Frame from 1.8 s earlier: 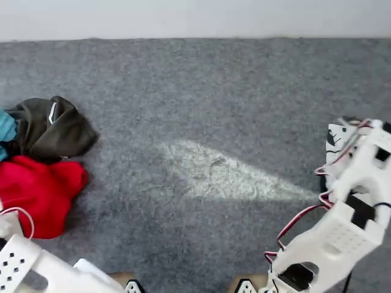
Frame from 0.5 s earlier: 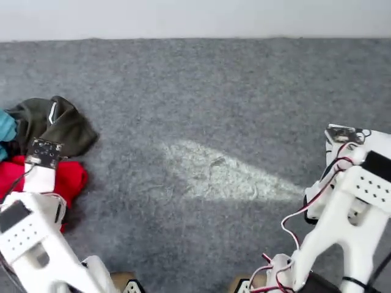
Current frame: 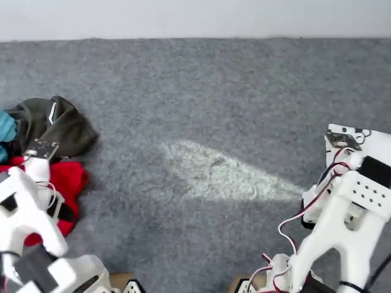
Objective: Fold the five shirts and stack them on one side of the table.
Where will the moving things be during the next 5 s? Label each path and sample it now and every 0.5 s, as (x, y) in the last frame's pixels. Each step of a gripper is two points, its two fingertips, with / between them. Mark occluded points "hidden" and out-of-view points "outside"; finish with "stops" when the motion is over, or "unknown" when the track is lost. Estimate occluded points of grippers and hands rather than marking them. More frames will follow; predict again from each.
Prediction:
red shirt: (38, 199) (49, 181) (60, 163) (142, 134) (194, 154) (182, 178) (169, 174) (159, 167) (156, 163) stops
left gripper: (40, 199)/(67, 214) (61, 153)/(81, 163) (82, 107)/(94, 112) (141, 79)/(153, 85) (155, 127)/(165, 133) (99, 173)/(109, 177) (61, 179)/(72, 182) (44, 180)/(55, 182) (38, 181)/(48, 182) stops
right gripper: (316, 219)/(330, 220) (316, 219)/(330, 220) (316, 219)/(330, 220) (316, 219)/(330, 220) (296, 210)/(310, 210) (254, 193)/(270, 187) (227, 167)/(241, 159) (212, 134)/(223, 130) (203, 129)/(216, 123) (196, 159)/(214, 148) (190, 196)/(206, 183)

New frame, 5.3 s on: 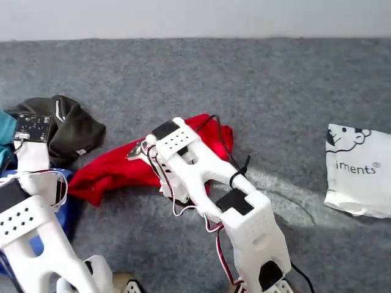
red shirt: (157, 162) (166, 166) (178, 170) (190, 173) (198, 170) (203, 156) (207, 160) (210, 159) (211, 159) (213, 157) (211, 149)
left gripper: (37, 180)/(47, 181) (44, 181)/(59, 184) (54, 183)/(75, 188) (90, 185)/(110, 195) (124, 174)/(137, 182) (133, 145)/(145, 150) (139, 158)/(155, 168) (147, 189)/(158, 204) (154, 202)/(161, 211) (148, 190)/(154, 195) (129, 157)/(136, 161)
right gripper: (185, 203)/(200, 189) (212, 190)/(223, 181) (249, 172)/(257, 167) (274, 170)/(282, 167) (291, 167)/(298, 163) (300, 154)/(307, 150) (300, 154)/(308, 150) (296, 155)/(304, 152) (296, 156)/(303, 152) (296, 156)/(303, 152) (306, 134)/(313, 130)

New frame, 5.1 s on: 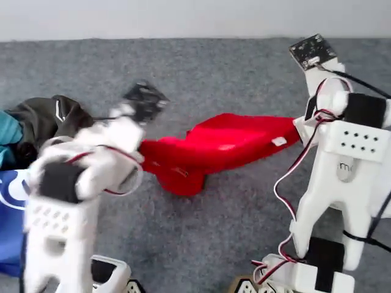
red shirt: (211, 148) (186, 134) (165, 116) (150, 122) (164, 167) (176, 171) (182, 162) (180, 143) (177, 145) (175, 170) (176, 177)
left gripper: (125, 149)/(133, 153) (76, 101)/(86, 104) (12, 60)/(22, 57) (0, 82)/(2, 93) (12, 129)/(16, 139) (69, 59)/(79, 64) (99, 48)/(108, 54) (95, 30)/(104, 42) (87, 42)/(96, 53) (93, 114)/(101, 119) (99, 184)/(106, 189)
right gripper: (309, 128)/(316, 125) (307, 99)/(314, 95) (310, 66)/(320, 62) (327, 70)/(342, 60) (327, 130)/(347, 111) (293, 119)/(302, 115) (270, 97)/(279, 93) (260, 71)/(269, 66) (251, 75)/(260, 70) (258, 125)/(266, 121) (271, 155)/(279, 151)

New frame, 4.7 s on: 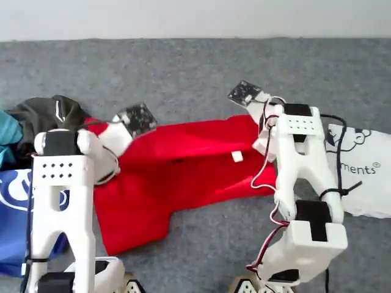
left gripper: (95, 166)/(103, 171) (102, 200)/(110, 205) (107, 223)/(114, 228) (105, 219)/(112, 226) (100, 221)/(113, 238) (92, 197)/(108, 213) (90, 180)/(107, 193) (89, 176)/(106, 187) (87, 174)/(106, 183) (87, 174)/(106, 184) (89, 182)/(107, 194)
right gripper: (267, 148)/(275, 144) (274, 161)/(282, 157) (280, 170)/(287, 166) (281, 168)/(289, 163) (277, 168)/(292, 159) (281, 148)/(298, 138) (261, 137)/(277, 128) (255, 132)/(269, 124) (253, 127)/(265, 121) (260, 147)/(275, 139) (253, 160)/(269, 153)

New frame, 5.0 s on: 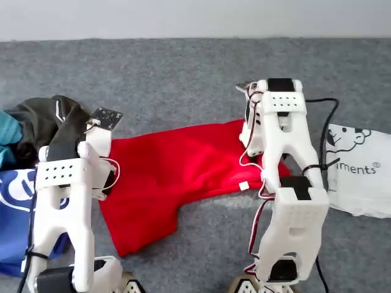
left gripper: (89, 181)/(107, 194) (89, 186)/(106, 199) (87, 183)/(105, 197) (65, 179)/(84, 186) (3, 208)/(18, 211) outside outside outside outside outside outside
right gripper: (254, 159)/(269, 151) (253, 178)/(268, 171) (255, 159)/(270, 152) (258, 177)/(273, 170) (243, 162)/(257, 155) (172, 198)/(183, 187) (144, 226)/(151, 213) (121, 247)/(127, 234) (121, 247)/(126, 236) (117, 246)/(122, 234) (113, 239)/(118, 229)

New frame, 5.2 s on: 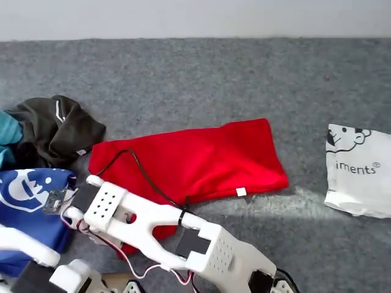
red shirt: (178, 178) (175, 179) (175, 179) (175, 179) (175, 179) (175, 179) (175, 179) (176, 178) (182, 168) (186, 164) (184, 167)
right gripper: (112, 236)/(117, 226) (103, 243)/(108, 233) (124, 220)/(131, 208) (134, 230)/(140, 217) (143, 241)/(149, 227) (132, 256)/(138, 240) (130, 254)/(133, 245) (134, 237)/(137, 230) (129, 197)/(134, 190) (147, 173)/(152, 166) (148, 163)/(157, 151)

